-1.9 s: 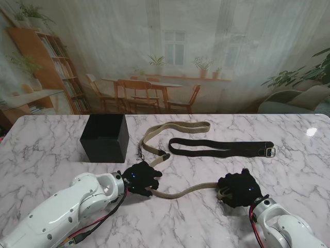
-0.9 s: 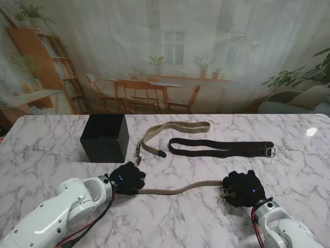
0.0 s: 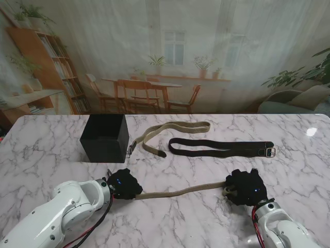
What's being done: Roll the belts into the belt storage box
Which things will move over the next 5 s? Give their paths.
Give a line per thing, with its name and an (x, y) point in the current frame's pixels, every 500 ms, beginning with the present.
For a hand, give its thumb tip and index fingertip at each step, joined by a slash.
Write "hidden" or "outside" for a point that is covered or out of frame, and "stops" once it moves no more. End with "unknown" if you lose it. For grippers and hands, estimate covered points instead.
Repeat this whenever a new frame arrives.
khaki woven belt: (184, 190) (183, 191) (184, 189) (186, 190) (186, 190) (186, 191) (186, 191) (187, 190) (188, 190) (190, 191) (191, 193)
left hand: (135, 197)/(140, 192) (128, 201)/(133, 196) (132, 200)/(136, 194) (135, 195)/(142, 182) stops
right hand: (227, 196)/(226, 182) (227, 196)/(226, 183) (225, 194)/(221, 180) (224, 193)/(219, 186) (222, 197)/(220, 188) (221, 205)/(217, 187) (222, 205)/(218, 186) (222, 204)/(219, 185) (225, 204)/(220, 186) (230, 205)/(222, 188) (236, 206)/(224, 191)

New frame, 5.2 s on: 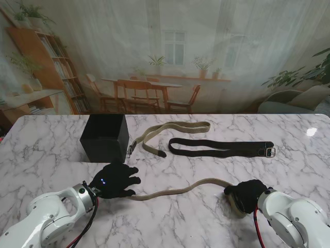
right hand: (238, 207)/(225, 192) (236, 208)/(225, 193) (234, 210)/(225, 195) (230, 209)/(225, 194) (225, 204)/(226, 188) (226, 202)/(225, 186) (225, 201)/(222, 186) (222, 200)/(221, 183) (221, 199)/(219, 182) (219, 201)/(218, 183) (218, 201)/(219, 182)

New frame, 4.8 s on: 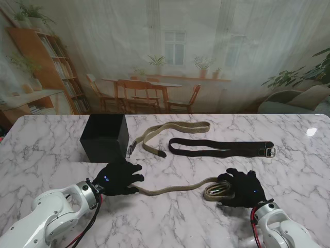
khaki woven belt: (192, 188) (192, 189) (193, 190) (195, 184) (197, 185) (200, 186) (201, 185) (201, 184) (202, 184) (206, 186) (209, 187)
right hand: (219, 203)/(218, 179) (218, 199)/(220, 185) (218, 196)/(220, 183) (218, 192)/(211, 177) (216, 196)/(215, 187) (221, 206)/(217, 190) (229, 208)/(219, 188) (232, 203)/(219, 187) (227, 201)/(218, 186) (223, 203)/(217, 186) (219, 203)/(214, 186)

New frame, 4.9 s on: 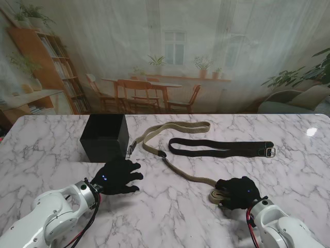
khaki woven belt: (208, 187) (209, 188) (209, 188) (209, 188) (209, 188) (209, 189) (213, 188) (214, 190) (214, 191) (213, 190) (212, 186)
right hand: (220, 205)/(216, 186) (217, 199)/(208, 186) (215, 196)/(208, 188) (214, 195)/(207, 189) (213, 201)/(211, 192) (221, 208)/(212, 191) (233, 205)/(216, 187) (230, 206)/(216, 192) (225, 206)/(216, 192) (222, 204)/(216, 187) (219, 199)/(213, 182)

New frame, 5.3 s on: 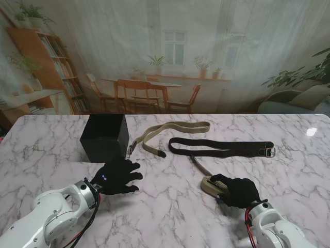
khaki woven belt: (212, 184) (213, 184) (214, 184) (216, 184) (216, 184) (215, 184) (212, 185) (208, 189) (202, 192) (197, 193) (194, 194)
left hand: (139, 189)/(142, 177) (138, 190)/(142, 177) (138, 190)/(142, 177) (138, 190)/(142, 177) (139, 189)/(142, 176) (139, 188)/(142, 176) (139, 188)/(143, 176) (144, 189)/(150, 175) (153, 194)/(164, 175) (157, 195)/(168, 179) (159, 195)/(166, 186)
right hand: (218, 196)/(211, 179) (221, 202)/(212, 181) (223, 203)/(224, 179) (226, 203)/(235, 177) (219, 200)/(226, 176) (214, 196)/(218, 176) (213, 196)/(213, 178) (211, 200)/(208, 182) (205, 202)/(202, 183) (201, 202)/(197, 184) (198, 202)/(193, 184)

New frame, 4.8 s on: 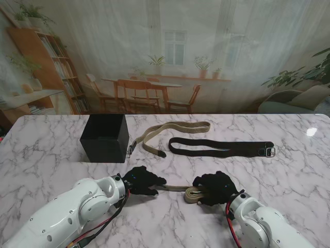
left hand: (158, 194)/(166, 182) (161, 197)/(167, 192) (167, 210)/(171, 200) (171, 208)/(180, 200) (173, 208)/(184, 199) (174, 208)/(185, 199) (174, 208)/(185, 198) (174, 208)/(185, 198) (173, 208)/(184, 198) (170, 207)/(181, 197) (165, 205)/(175, 194)
right hand: (199, 202)/(194, 184) (197, 201)/(192, 183) (196, 200)/(192, 183) (194, 199)/(192, 182) (193, 197)/(193, 181) (189, 200)/(191, 180) (184, 204)/(189, 178) (185, 210)/(188, 179) (187, 206)/(190, 178) (194, 202)/(191, 178) (196, 201)/(192, 177)

